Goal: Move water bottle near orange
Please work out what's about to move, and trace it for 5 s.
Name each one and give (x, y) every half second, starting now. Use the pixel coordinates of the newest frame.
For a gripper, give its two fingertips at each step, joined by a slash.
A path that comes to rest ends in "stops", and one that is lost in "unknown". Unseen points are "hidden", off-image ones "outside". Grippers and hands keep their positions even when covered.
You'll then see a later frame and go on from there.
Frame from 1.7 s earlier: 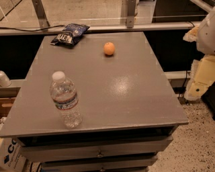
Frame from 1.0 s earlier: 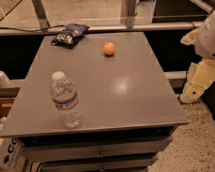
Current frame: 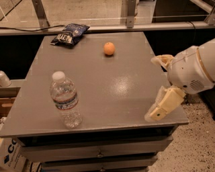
clear plastic water bottle: (66, 100) (66, 100) (66, 100) (66, 100) (66, 100) (66, 100) (66, 100) (66, 99) (70, 94) (80, 87) (99, 71)
robot gripper with yellow fingers: (147, 119)/(152, 60) (121, 124)/(128, 66) (100, 132)/(109, 73) (83, 136)/(96, 77) (74, 138)/(88, 78) (68, 138)/(83, 77) (59, 134)/(73, 78) (52, 123)/(62, 85) (56, 112)/(63, 90) (67, 102)/(73, 85) (85, 86)/(91, 70)

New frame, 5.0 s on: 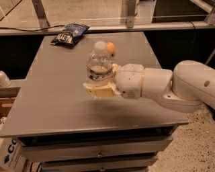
clear plastic water bottle: (99, 71) (102, 65) (109, 53) (116, 43) (121, 36) (125, 35) (125, 35) (123, 35) (121, 36) (121, 38) (121, 39)
robot gripper with yellow fingers: (85, 86)/(91, 70) (88, 79)/(94, 64) (95, 67)/(101, 53) (103, 55)/(110, 43) (111, 48)/(116, 36) (115, 46)/(119, 35) (115, 46)/(119, 34) (113, 46)/(117, 35) (112, 46)/(116, 36) (112, 48)/(116, 37) (113, 49)/(116, 38)

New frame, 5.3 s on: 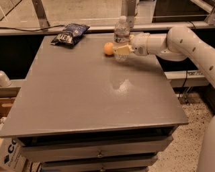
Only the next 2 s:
robot gripper with yellow fingers: (113, 49)/(117, 38) (114, 50)/(118, 37) (115, 50)/(119, 37) (114, 57)/(125, 33) (118, 61)/(132, 34)

